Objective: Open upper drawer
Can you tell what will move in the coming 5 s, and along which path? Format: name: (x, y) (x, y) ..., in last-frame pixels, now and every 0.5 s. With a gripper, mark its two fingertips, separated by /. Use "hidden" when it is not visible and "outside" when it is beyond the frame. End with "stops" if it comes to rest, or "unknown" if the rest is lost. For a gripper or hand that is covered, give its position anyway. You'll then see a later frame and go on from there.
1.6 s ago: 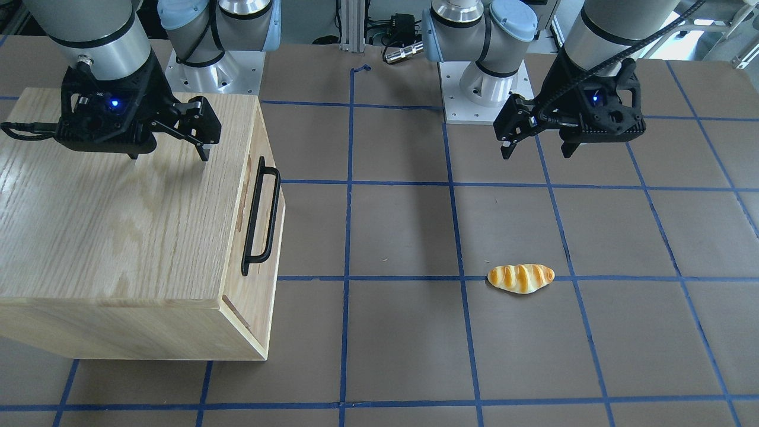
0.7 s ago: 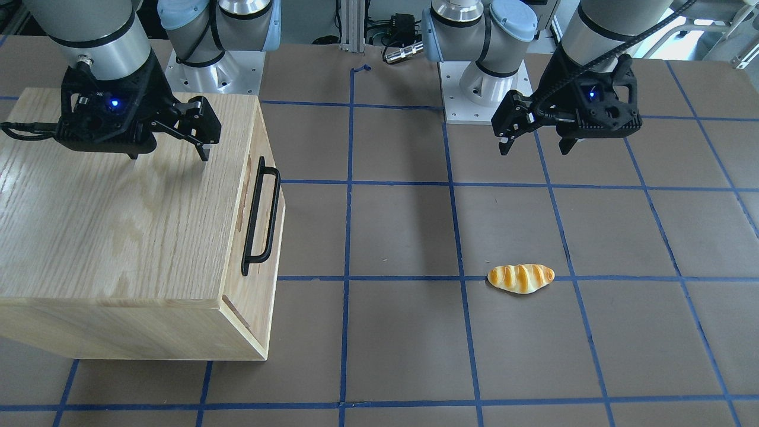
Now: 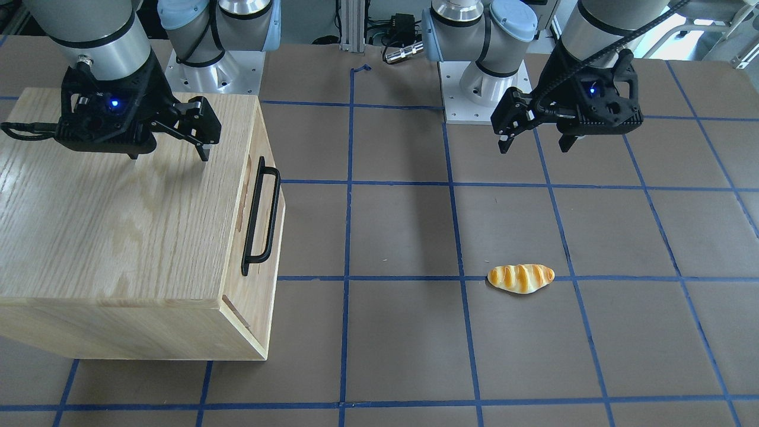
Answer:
robot's left gripper: (559, 147)/(504, 149) (561, 146)/(505, 148) (566, 136)/(511, 139) (562, 138)/(507, 140) (562, 145)/(507, 148) (550, 162)/(495, 163) (491, 189)/(436, 189) (406, 205)/(351, 200) (358, 210)/(303, 201) (331, 218)/(277, 208) (327, 218)/(273, 209)

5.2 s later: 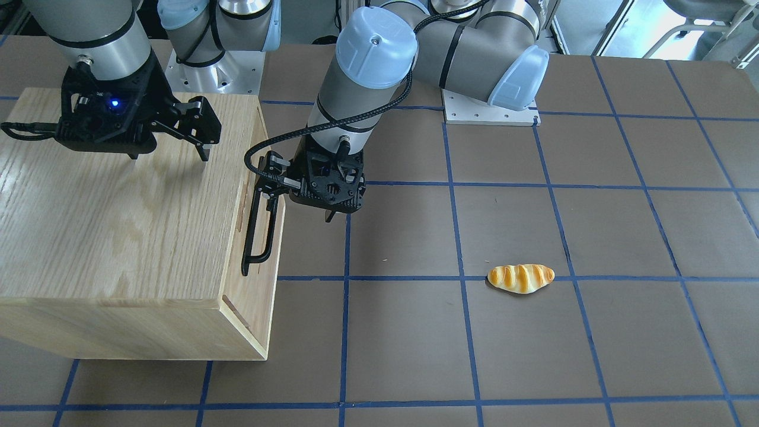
wooden drawer with black handle: (196, 218) (196, 218) (197, 218) (198, 218) (204, 218) (210, 218) (216, 218) (222, 218) (234, 218) (247, 218) (259, 218)
robot's left gripper: (325, 218)/(272, 208) (324, 220)/(271, 210) (324, 223)/(271, 214) (325, 228)/(273, 218) (336, 232)/(283, 223) (339, 231)/(286, 222) (343, 234)/(290, 225) (353, 235)/(300, 229) (365, 233)/(312, 228) (378, 237)/(325, 233) (392, 242)/(339, 238)

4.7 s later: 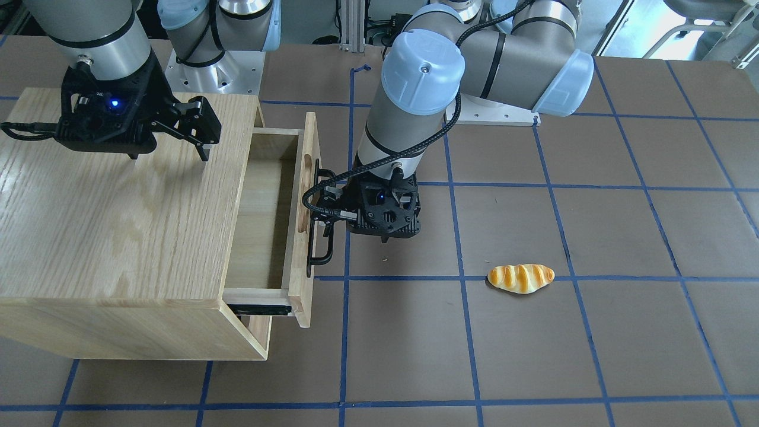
wooden drawer with black handle: (251, 218) (262, 218) (273, 218) (276, 218) (282, 218) (291, 218) (300, 218) stops
robot's left gripper: (382, 238)/(329, 234) (394, 243)/(341, 239) (404, 244)/(351, 240) (406, 242)/(353, 237) (416, 242)/(362, 236) (423, 244)/(370, 238) (434, 247)/(380, 241) (438, 249)/(384, 242) (443, 235)/(389, 228) (494, 211)/(436, 207) (561, 187)/(502, 188)

